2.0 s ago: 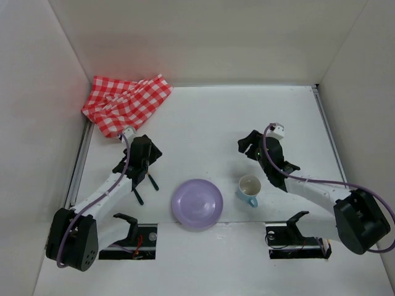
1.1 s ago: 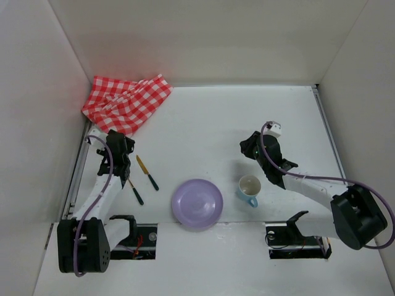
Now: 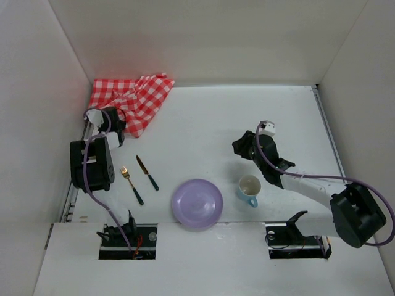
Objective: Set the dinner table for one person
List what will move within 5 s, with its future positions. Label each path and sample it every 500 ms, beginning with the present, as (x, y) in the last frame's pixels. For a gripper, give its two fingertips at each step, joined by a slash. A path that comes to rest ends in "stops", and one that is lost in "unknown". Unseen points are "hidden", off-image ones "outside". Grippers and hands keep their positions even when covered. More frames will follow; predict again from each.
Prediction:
red checkered cloth: (128, 104) (178, 120) (193, 123) (199, 125) (200, 125) (209, 125) (213, 125) (207, 134) (210, 134) (214, 129) (215, 127)
robot's left gripper: (118, 126)/(120, 123) (205, 121)/(207, 120) (215, 130)/(227, 129) (180, 120)/(191, 114) (178, 117)/(191, 111) (187, 120)/(191, 119) (181, 113)/(184, 113) (149, 144)/(161, 139) (157, 138)/(161, 136) (165, 117)/(166, 115) (156, 132)/(164, 127)
robot's right gripper: (233, 143)/(241, 145) (243, 138)/(251, 141) (250, 136)/(262, 142) (237, 121)/(252, 127) (240, 115)/(254, 120) (267, 135)/(268, 136) (258, 149)/(266, 157) (260, 142)/(269, 151) (258, 141)/(268, 149) (255, 144)/(266, 152) (255, 151)/(267, 159)

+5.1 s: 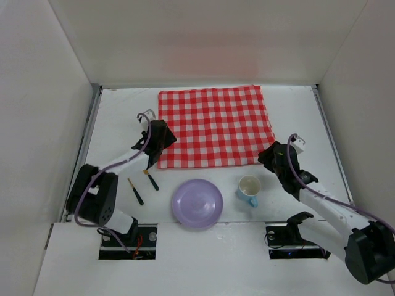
light blue mug: (249, 189) (249, 189) (249, 189) (249, 189) (249, 188) (249, 174) (247, 115) (248, 97) (247, 101) stops
robot's left gripper: (162, 140)/(172, 135) (155, 162)/(165, 157) (155, 162)/(157, 161) (153, 153)/(161, 148) (160, 149)/(170, 145) (163, 151)/(172, 147) (159, 153)/(168, 149) (151, 152)/(160, 147) (152, 154)/(162, 149) stops
robot's right gripper: (260, 153)/(267, 158) (261, 155)/(271, 160) (259, 157)/(271, 163) (258, 177)/(268, 179) (255, 185)/(258, 186) (258, 174)/(259, 174) (257, 112)/(258, 113) (258, 97)/(258, 97) (254, 101)/(257, 102) (258, 84)/(268, 87) (232, 145)/(239, 145)

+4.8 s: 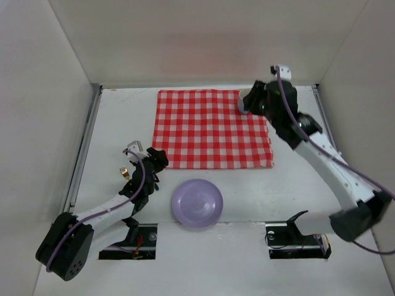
purple plate: (197, 203) (197, 203) (196, 204) (202, 145) (208, 128) stops
robot's left gripper: (153, 155)/(163, 150) (155, 155)/(165, 151) (155, 155)/(165, 150) (144, 150)/(154, 144) (143, 152)/(153, 146) (144, 154)/(152, 149) (149, 154)/(151, 153) (144, 178)/(152, 174) (147, 182)/(154, 179) (150, 178)/(153, 177) (170, 162)/(174, 161)
robot's right gripper: (246, 98)/(254, 99) (219, 195)/(231, 192) (217, 199)/(217, 199) (226, 141)/(226, 141) (227, 133)/(227, 133) (224, 131)/(234, 136) (232, 155)/(232, 155) (230, 153)/(233, 153) (229, 151)/(234, 152) (229, 151)/(235, 152) (239, 146)/(250, 149)

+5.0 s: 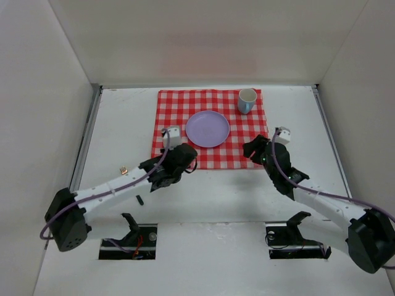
gold fork with dark handle: (132, 186) (132, 186) (132, 186) (132, 186) (132, 186) (132, 186) (132, 186) (133, 186) (150, 160) (169, 134) (178, 136)
robot's left gripper: (179, 158)/(182, 157) (234, 139)/(238, 139) (237, 139)/(240, 139) (236, 143)/(240, 142) (231, 136)/(239, 135) (149, 168)/(154, 165) (134, 188)/(139, 184) (134, 194)/(138, 189) (136, 183)/(139, 181) (170, 135)/(173, 135) (177, 138)/(180, 138)
robot's right gripper: (244, 144)/(255, 148) (261, 143)/(270, 150) (261, 143)/(270, 150) (260, 143)/(269, 151) (260, 144)/(269, 150) (254, 149)/(259, 152) (248, 150)/(254, 153) stops

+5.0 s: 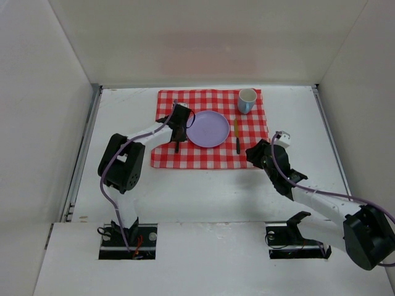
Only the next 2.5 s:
robot's left gripper: (177, 138)/(180, 138) (176, 139)/(179, 139) (172, 137)/(181, 137) (149, 158)/(161, 153) (136, 169)/(146, 161) (135, 171)/(144, 162)
robot's right gripper: (247, 150)/(254, 153) (246, 152)/(253, 155) (245, 150)/(254, 154) (249, 148)/(258, 152) (277, 146)/(284, 151) (276, 149)/(283, 155)

